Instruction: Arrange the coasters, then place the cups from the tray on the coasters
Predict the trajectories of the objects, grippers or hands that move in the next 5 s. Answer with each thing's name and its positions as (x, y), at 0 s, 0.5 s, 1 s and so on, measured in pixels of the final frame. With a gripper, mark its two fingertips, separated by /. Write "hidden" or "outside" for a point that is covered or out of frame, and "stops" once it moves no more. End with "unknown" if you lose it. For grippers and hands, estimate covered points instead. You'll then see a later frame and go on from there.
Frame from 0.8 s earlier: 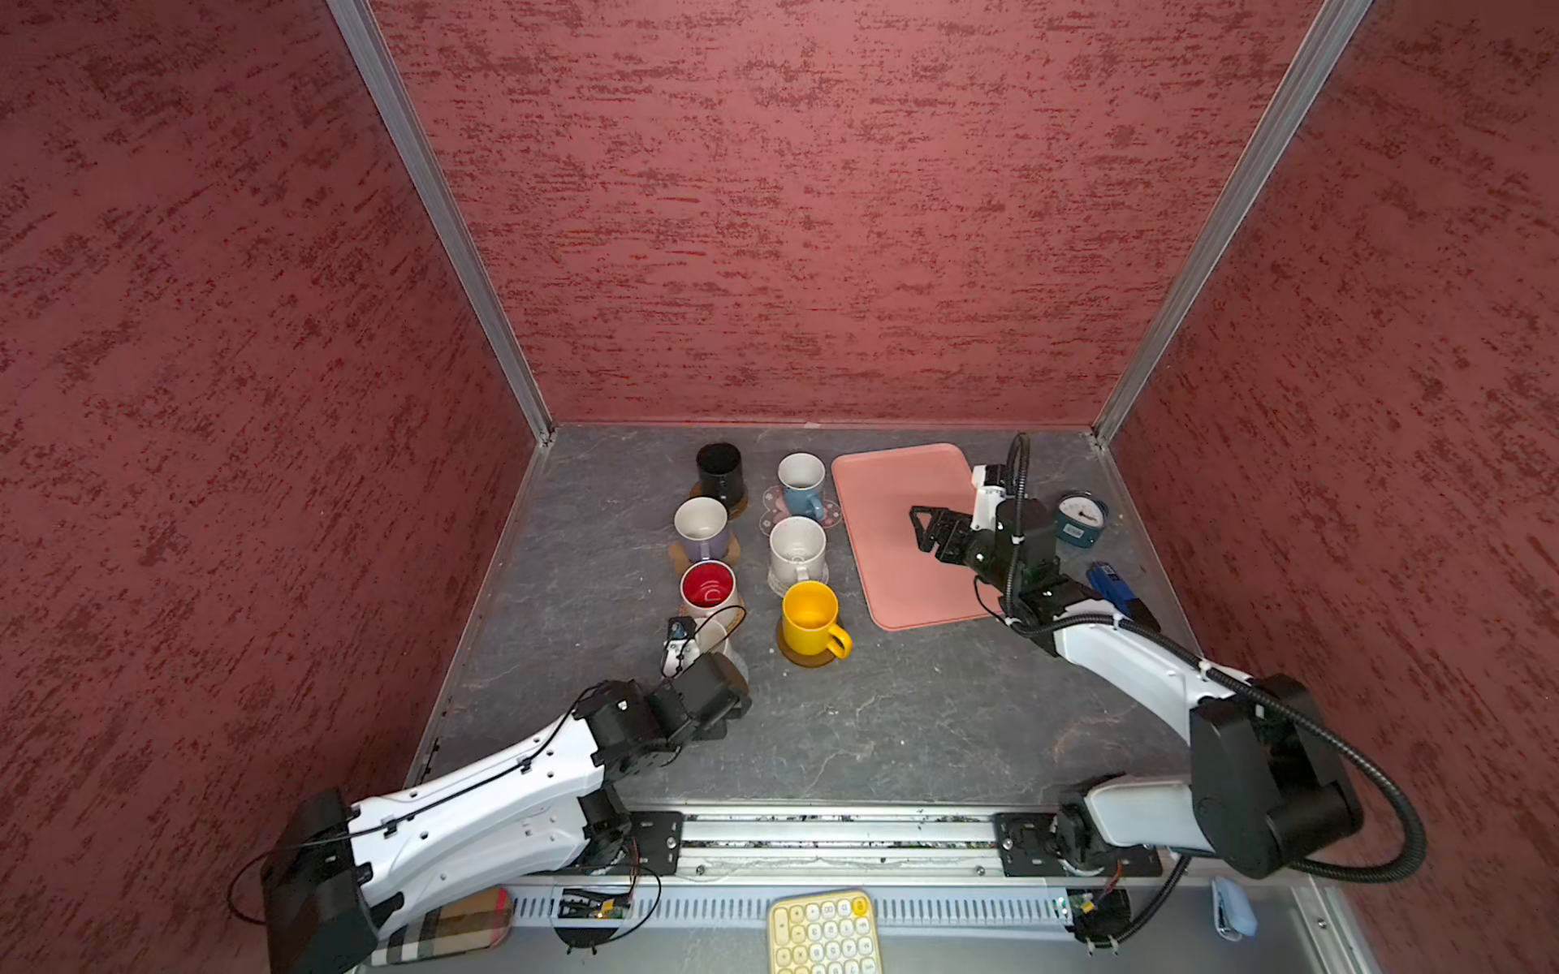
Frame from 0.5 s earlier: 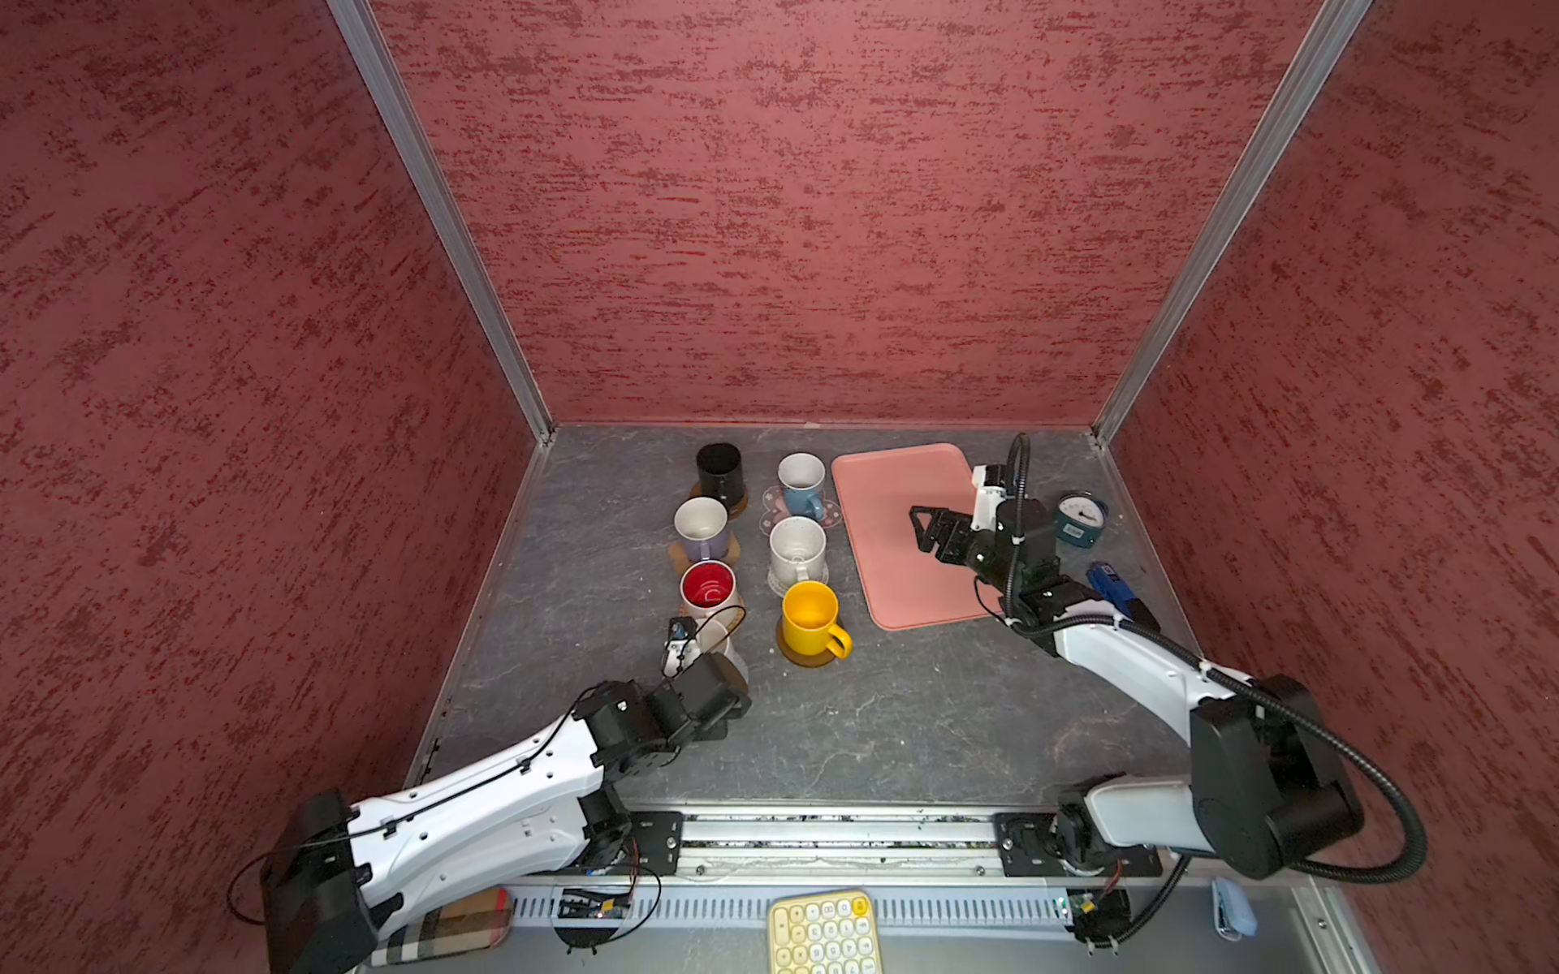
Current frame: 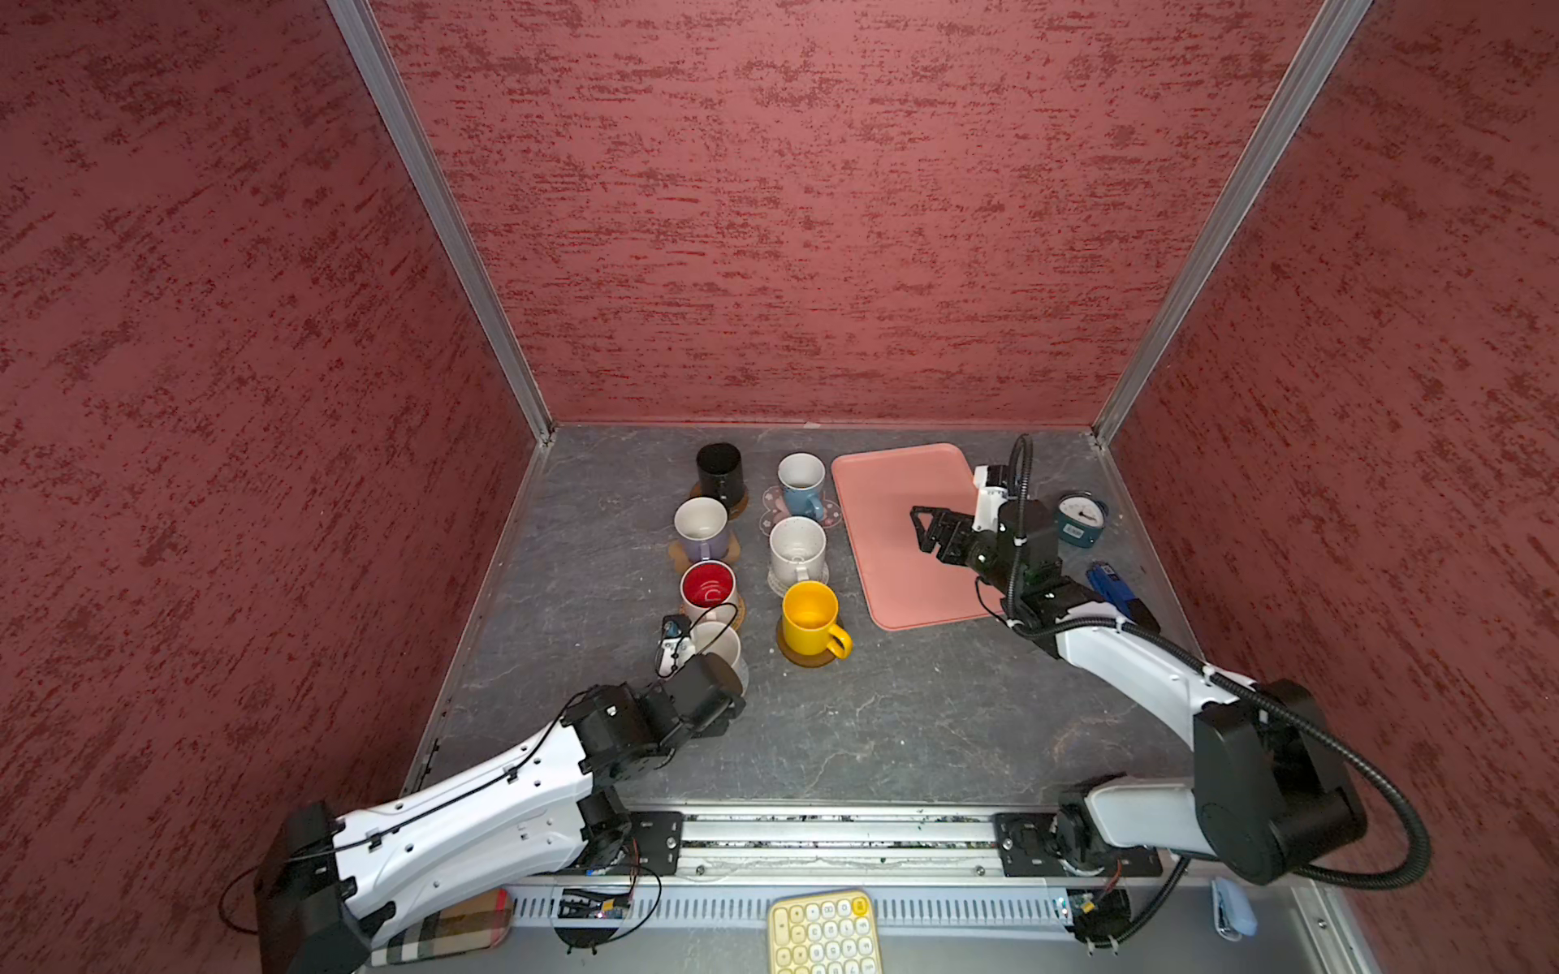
robot's left gripper: (686, 694)/(722, 691) (670, 670)/(718, 665) (650, 623)/(706, 622) (592, 561)/(668, 551) (584, 525)/(634, 489) (577, 502)/(634, 483) (600, 539)/(653, 526) (609, 556)/(666, 549) (600, 546)/(658, 537) stops
robot's right gripper: (915, 510)/(955, 518) (924, 501)/(965, 510) (947, 494)/(994, 504) (959, 523)/(1010, 534) (986, 524)/(1047, 535) (1038, 499)/(1097, 520) (1051, 500)/(1106, 525) (1054, 515)/(1112, 539) (1061, 528)/(1120, 554) (1053, 546)/(1112, 570) (1043, 559)/(1102, 579)

